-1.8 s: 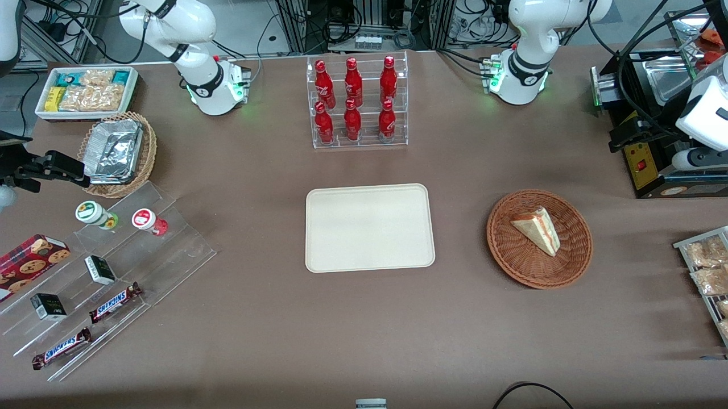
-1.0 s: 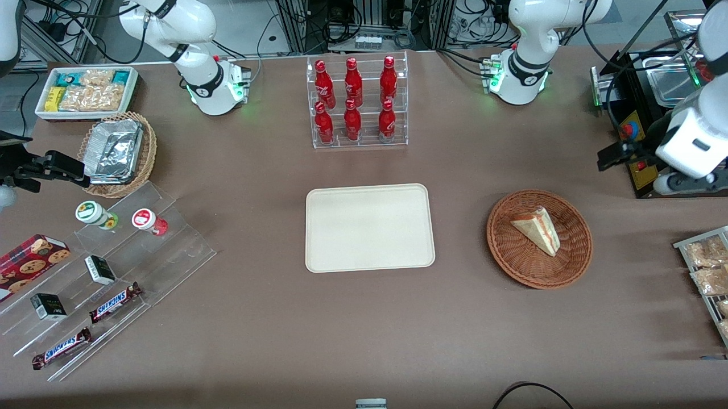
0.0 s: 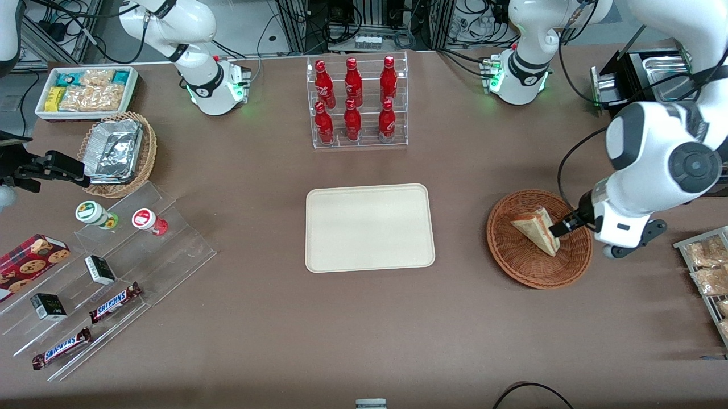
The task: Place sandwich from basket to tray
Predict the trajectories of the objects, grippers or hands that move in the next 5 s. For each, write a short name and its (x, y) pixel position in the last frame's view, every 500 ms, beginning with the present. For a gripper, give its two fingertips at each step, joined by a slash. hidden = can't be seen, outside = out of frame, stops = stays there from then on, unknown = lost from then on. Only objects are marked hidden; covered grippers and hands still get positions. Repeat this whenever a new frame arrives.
triangular sandwich: (538, 229) (538, 229) (538, 229) (538, 229) (538, 229) (538, 229) (549, 227) (509, 227) (462, 225) (415, 223) (385, 223)
gripper: (555, 230)/(584, 211) (541, 240)/(564, 219) (530, 233)/(552, 213) (528, 231)/(550, 211) (528, 231)/(545, 217) (535, 222)/(540, 218) (548, 217)/(552, 214) (511, 216)/(517, 214) (452, 211)/(457, 209) (408, 206)/(413, 205) (376, 203)/(381, 203)

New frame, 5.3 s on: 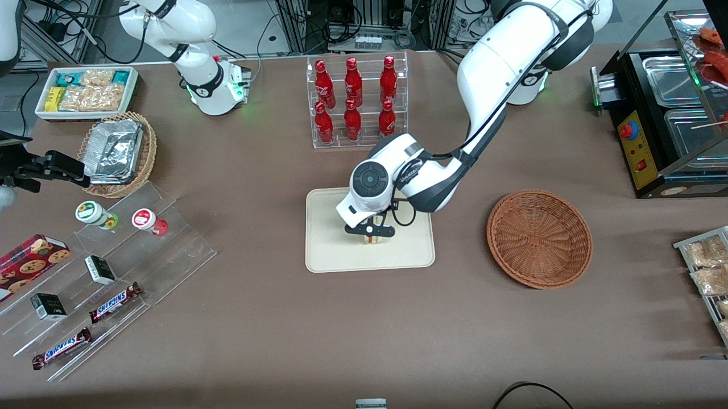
gripper: (373, 209)/(377, 209) (371, 219)/(376, 219) (373, 220)/(378, 221) (373, 220)/(379, 221) (365, 220)/(387, 221) (362, 218)/(392, 219) (377, 211)/(413, 210) (441, 239)/(479, 232) (495, 225)/(534, 216) (531, 187)/(573, 184) (567, 121)/(612, 119)

